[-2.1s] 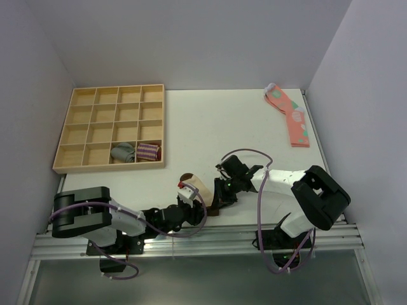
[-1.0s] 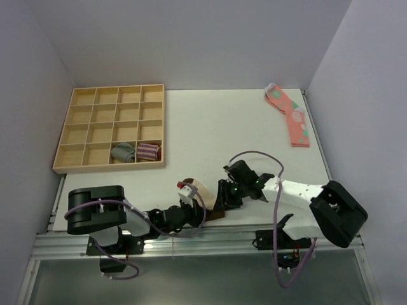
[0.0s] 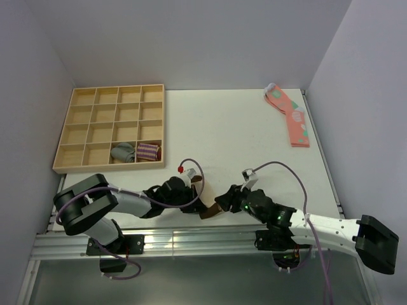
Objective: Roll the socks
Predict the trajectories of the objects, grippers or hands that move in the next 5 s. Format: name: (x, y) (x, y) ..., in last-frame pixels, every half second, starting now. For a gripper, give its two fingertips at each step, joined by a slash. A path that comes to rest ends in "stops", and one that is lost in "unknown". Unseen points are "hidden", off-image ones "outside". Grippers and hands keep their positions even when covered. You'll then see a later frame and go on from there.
beige sock with brown toe and cuff: (205, 199) (208, 198) (209, 198) (210, 198) (212, 198) (213, 198) (215, 199) (216, 200) (216, 201) (215, 202) (214, 197)
robot's left gripper: (206, 209)/(206, 209) (207, 209)/(207, 209) (209, 209)/(209, 209) (209, 209)/(209, 209) (209, 209)/(209, 209) (210, 210)/(210, 210) (211, 210)/(211, 210) (208, 207)/(211, 207) (197, 190)/(202, 190) (206, 186)/(211, 187) (207, 183)/(207, 183)
robot's right gripper: (215, 198)/(222, 197) (213, 194)/(219, 193) (211, 200)/(218, 199) (212, 204)/(219, 204) (215, 208)/(222, 208) (215, 212)/(222, 211) (217, 213)/(222, 213) (218, 214)/(218, 214) stops

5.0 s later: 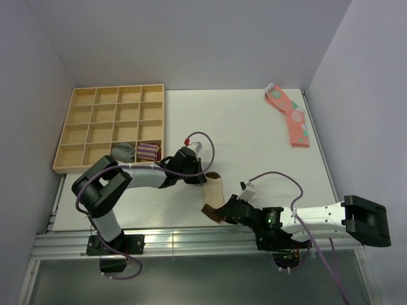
beige sock with brown toe and cuff: (214, 196) (202, 188) (199, 188) (198, 189) (196, 190) (198, 190) (200, 191) (197, 191) (194, 192) stops
robot's left gripper: (205, 180)/(205, 180) (194, 171)/(194, 171) (189, 173)/(194, 173) (187, 179)/(195, 180) (186, 186)/(193, 188) (191, 190)/(191, 190) (197, 186)/(197, 186) (189, 188)/(195, 188) (186, 191)/(192, 192) (190, 198)/(195, 200) (189, 202)/(195, 205)
robot's right gripper: (218, 212)/(218, 212) (207, 204)/(207, 204) (205, 202)/(205, 202) (204, 203)/(204, 203) (204, 203)/(204, 203) (206, 204)/(206, 204) (204, 205)/(204, 205) (201, 206)/(201, 206) stops

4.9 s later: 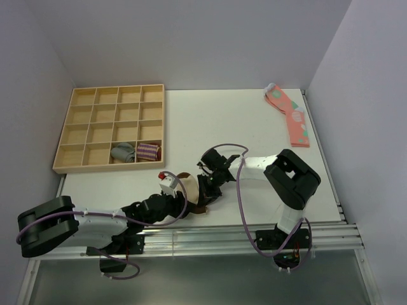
robot's left gripper: (189, 202)/(195, 204) (189, 204)/(195, 207) (192, 206)/(192, 206) (196, 206)/(196, 206) stops
robot's right gripper: (200, 207)/(200, 207) (200, 207)/(200, 207) (200, 207)/(200, 207) (207, 199)/(214, 199) (201, 191)/(209, 189) (198, 189)/(207, 189) (195, 186)/(204, 186) (195, 189)/(203, 189) (195, 193)/(199, 192) (205, 192)/(206, 192) (208, 189)/(213, 189)

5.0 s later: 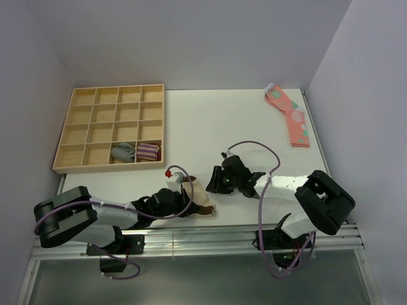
beige sock with brown toe and cuff: (198, 196) (198, 196) (198, 196) (199, 196) (202, 193) (203, 192) (204, 190) stops
robot's right gripper: (207, 189)/(213, 189) (197, 190)/(204, 190) (194, 190)/(199, 191) (202, 189)/(202, 189) (207, 187)/(207, 187) (210, 185)/(212, 185) (213, 184)/(221, 185) (208, 188)/(214, 187) (207, 200)/(214, 198) (206, 202)/(213, 200) (207, 203)/(213, 201)

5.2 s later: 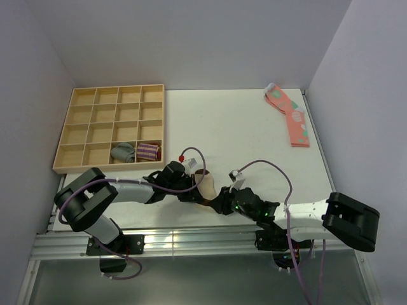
robot's left gripper: (203, 201)/(203, 201) (200, 200)/(201, 200) (193, 196)/(198, 197) (190, 187)/(196, 189) (195, 194)/(200, 197) (197, 197)/(203, 200) (200, 199)/(203, 201) (204, 200)/(204, 200) (205, 201)/(205, 201) (201, 201)/(201, 201) (200, 200)/(200, 200)
robot's right gripper: (209, 203)/(212, 202) (207, 200)/(208, 200) (207, 199)/(207, 199) (206, 199)/(207, 199) (206, 198)/(207, 198) (208, 198)/(208, 198) (208, 198)/(209, 198) (208, 198)/(211, 197) (211, 190)/(219, 190) (208, 187)/(215, 186) (206, 193)/(213, 191)

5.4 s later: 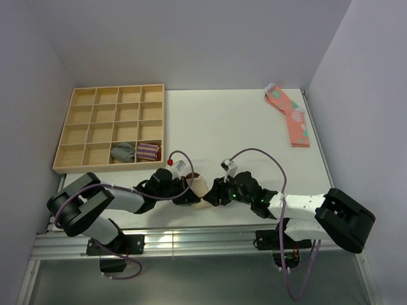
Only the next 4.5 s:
robot's left gripper: (199, 200)/(199, 200) (199, 200)/(199, 200) (193, 197)/(196, 197) (184, 191)/(189, 192) (190, 194)/(196, 197) (193, 198)/(199, 201) (195, 200)/(200, 203) (198, 202)/(200, 203) stops
robot's right gripper: (203, 197)/(209, 194) (207, 196)/(207, 196) (206, 195)/(206, 195) (208, 196)/(208, 196) (207, 197)/(207, 197) (206, 197)/(206, 197) (206, 197)/(206, 197) (203, 196)/(209, 195) (205, 187)/(211, 186) (204, 191)/(212, 188)

